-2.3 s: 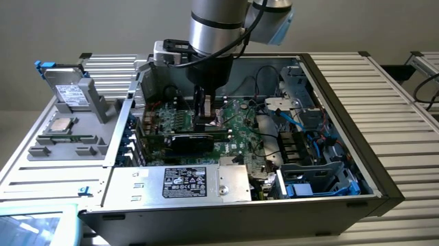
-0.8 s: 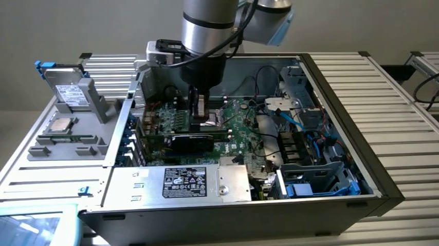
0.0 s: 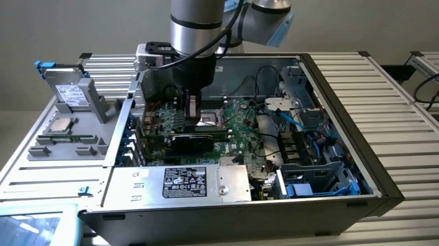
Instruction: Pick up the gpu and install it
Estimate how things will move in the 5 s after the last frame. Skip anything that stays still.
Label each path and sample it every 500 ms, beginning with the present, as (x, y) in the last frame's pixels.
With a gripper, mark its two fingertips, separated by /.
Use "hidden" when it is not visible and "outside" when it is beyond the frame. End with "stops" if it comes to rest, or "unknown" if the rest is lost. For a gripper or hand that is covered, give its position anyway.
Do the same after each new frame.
gripper: (189, 129)/(189, 130) (186, 130)/(186, 130) (182, 130)/(182, 131) (177, 131)/(177, 132) (174, 132)/(174, 132) (172, 131)/(172, 131) (172, 131)/(172, 131) (171, 131)/(171, 132) (171, 130)/(171, 131) (169, 131)/(169, 131) (168, 131)/(167, 132)

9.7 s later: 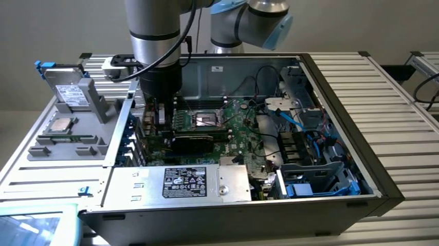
gripper: (168, 136)/(168, 136) (168, 136)/(168, 136) (168, 136)/(168, 136) (168, 136)/(168, 137) (168, 136)/(168, 137) (168, 137)/(168, 137) (168, 137)/(168, 138) (167, 133)/(167, 134) (168, 130)/(168, 130) (178, 130)/(178, 131) (188, 130)/(188, 130)

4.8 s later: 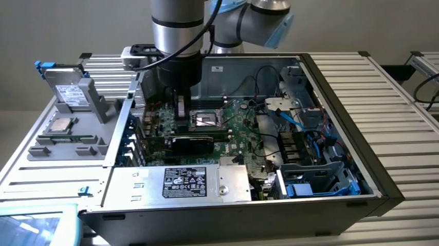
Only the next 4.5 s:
gripper: (184, 130)/(184, 130) (193, 130)/(193, 130) (198, 129)/(198, 130) (198, 131)/(199, 131) (199, 134)/(199, 134) (199, 136)/(199, 137) (199, 136)/(199, 136) (198, 129)/(198, 130) stops

